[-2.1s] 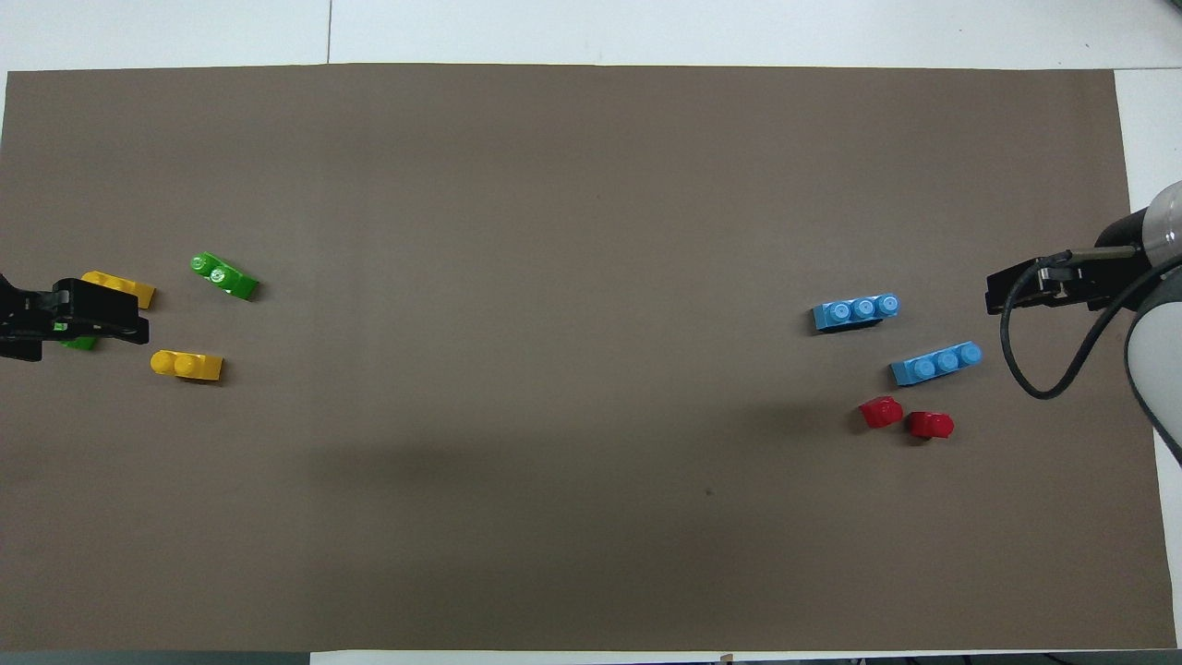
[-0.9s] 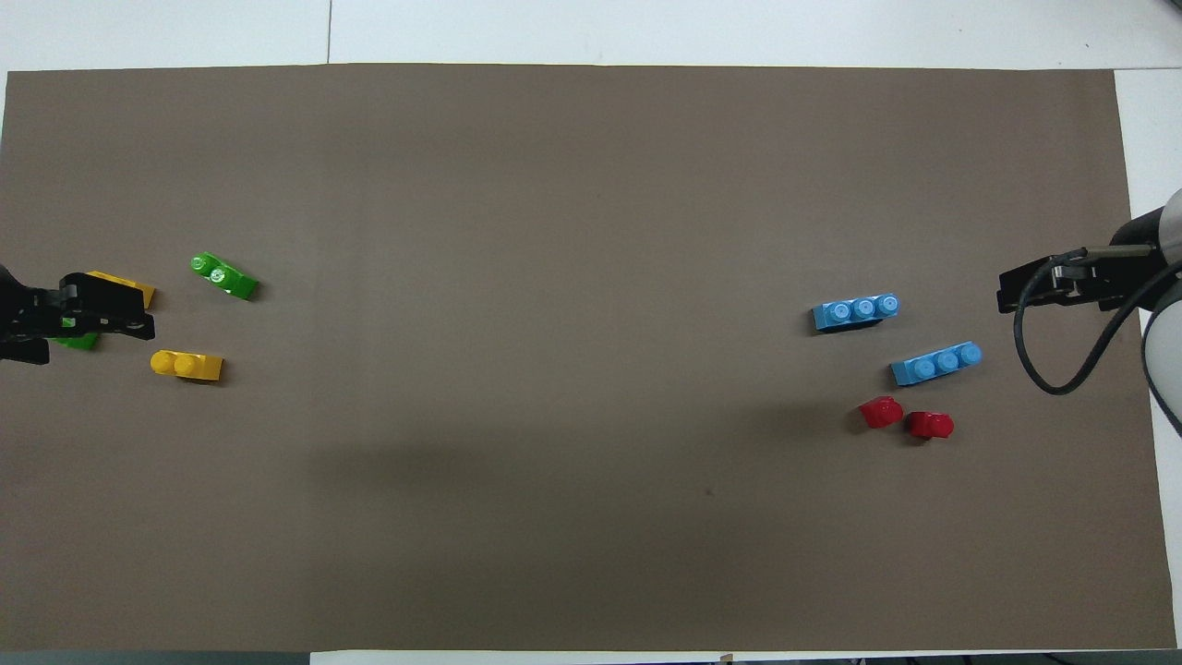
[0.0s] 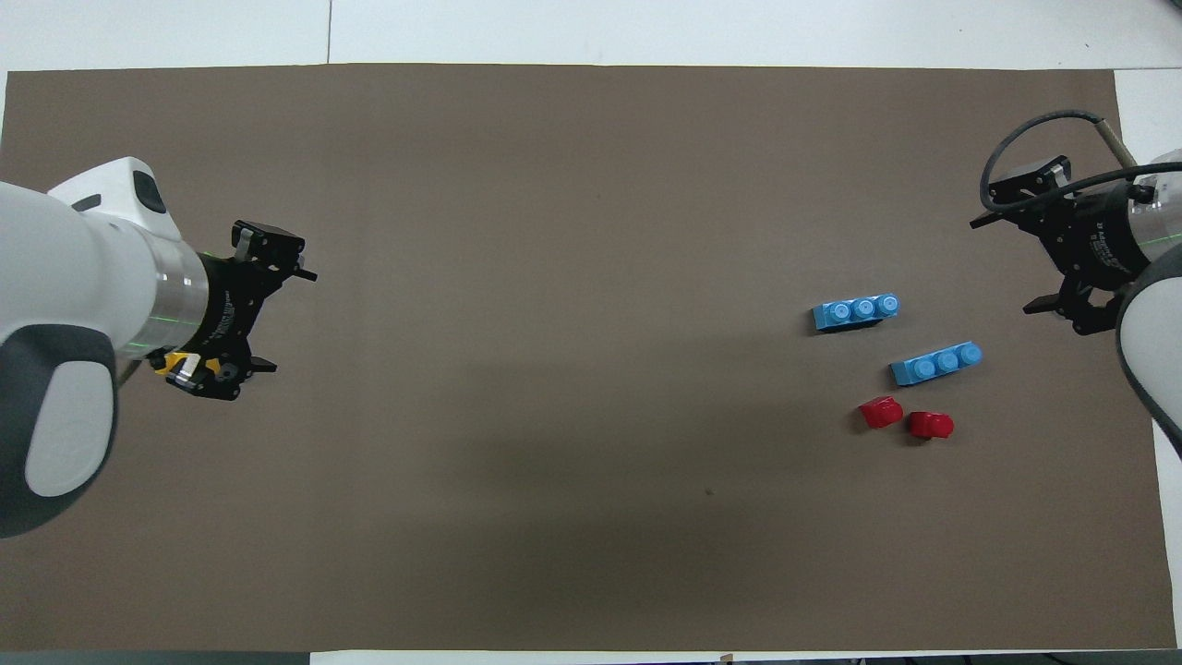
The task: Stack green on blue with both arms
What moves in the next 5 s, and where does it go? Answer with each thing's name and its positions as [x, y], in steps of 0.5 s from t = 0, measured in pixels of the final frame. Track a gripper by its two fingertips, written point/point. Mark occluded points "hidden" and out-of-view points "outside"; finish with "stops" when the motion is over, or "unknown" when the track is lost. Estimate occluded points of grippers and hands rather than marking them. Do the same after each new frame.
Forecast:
blue brick: [855, 312] [855, 312] [855, 312] [855, 312] [855, 312] [855, 312] [855, 312] [855, 313] [854, 317] [768, 278] [640, 314]
robot's left gripper: [307, 275]/[271, 358] [347, 276]/[332, 363] [299, 272]/[293, 359] [236, 254]/[224, 330] [207, 240]/[178, 306] [204, 225]/[173, 286] [216, 231]/[187, 289] [217, 237]/[185, 294] [222, 242]/[192, 295] [220, 261]/[207, 281] [231, 255]/[219, 275]
robot's right gripper: [1029, 302]/[979, 224] [986, 308]/[953, 235] [951, 312]/[927, 241] [928, 319]/[908, 251] [911, 319]/[892, 253] [899, 334]/[879, 271] [891, 341]/[874, 279] [886, 340]/[870, 284] [876, 321]/[868, 299] [791, 282]/[783, 256] [666, 323]/[661, 297]

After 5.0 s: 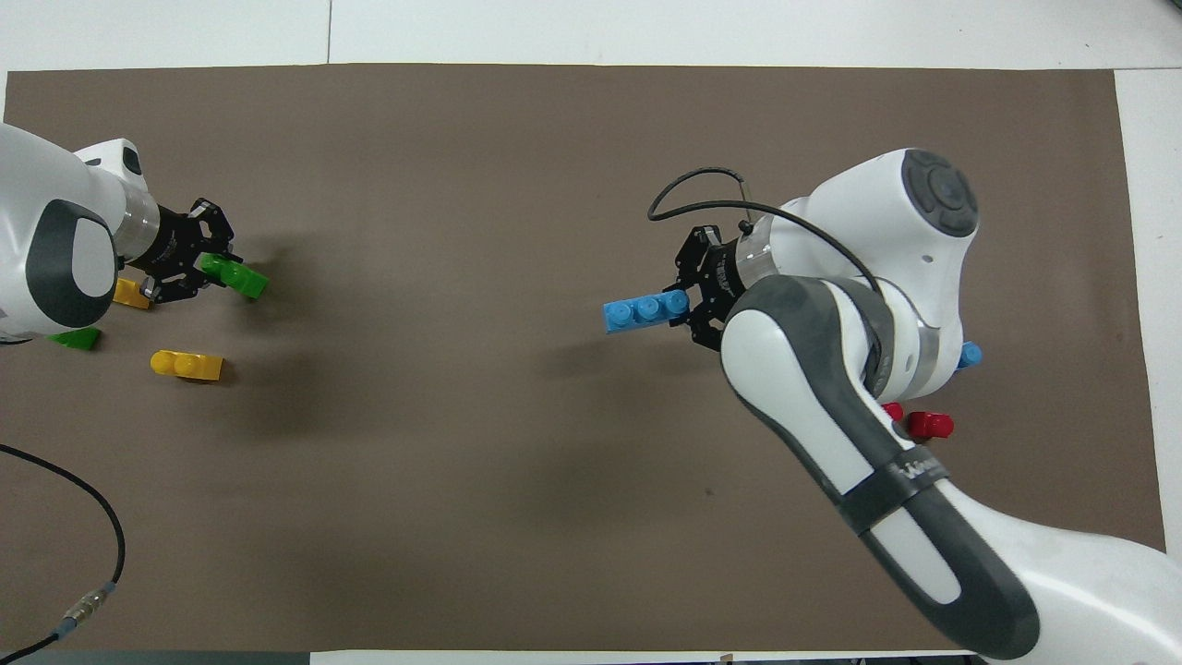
green brick: [231, 275] [252, 269] [358, 293] [468, 342] [526, 366] [539, 368] [550, 368] [563, 373] stops
blue brick: [646, 310] [591, 345] [579, 365] stops
robot's left gripper: [232, 257]/[219, 277] [234, 248]/[224, 274] [370, 275]/[367, 303] [483, 326]/[485, 354] [521, 358]/[524, 384] [525, 351]/[530, 377] [540, 356]/[544, 381] [552, 362]/[557, 386] [553, 361]/[557, 385] [545, 340]/[555, 405] [528, 327]/[530, 396]
robot's right gripper: [674, 320]/[668, 294] [619, 358]/[617, 333] [600, 381]/[600, 356] [599, 385]/[598, 361] [601, 386]/[601, 362] [601, 386]/[601, 362] [602, 385]/[601, 362] [604, 383]/[603, 360] [604, 383]/[604, 359] [607, 381]/[606, 357] [631, 381]/[632, 322]

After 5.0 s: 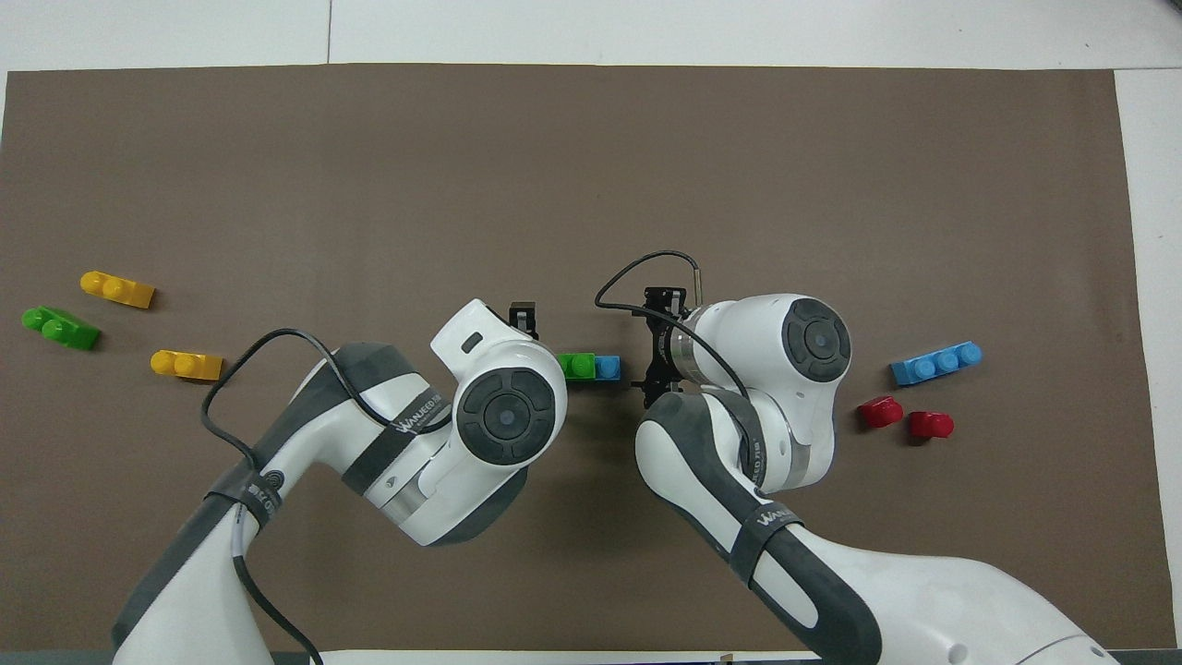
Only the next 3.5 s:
robot's left gripper: [525, 326]/[526, 394] [440, 291]/[423, 359] [338, 272]/[299, 334] [281, 273]/[219, 320] [209, 279]/[124, 300] [188, 298]/[94, 313] [183, 301]/[89, 315] [177, 299]/[80, 310]
robot's right gripper: [633, 380]/[634, 319] [698, 361]/[683, 294] [776, 346]/[742, 282] [892, 315]/[831, 271] [1011, 282]/[931, 269] [1086, 277]/[995, 285] [1136, 280]/[1037, 290] [1138, 279]/[1038, 289]

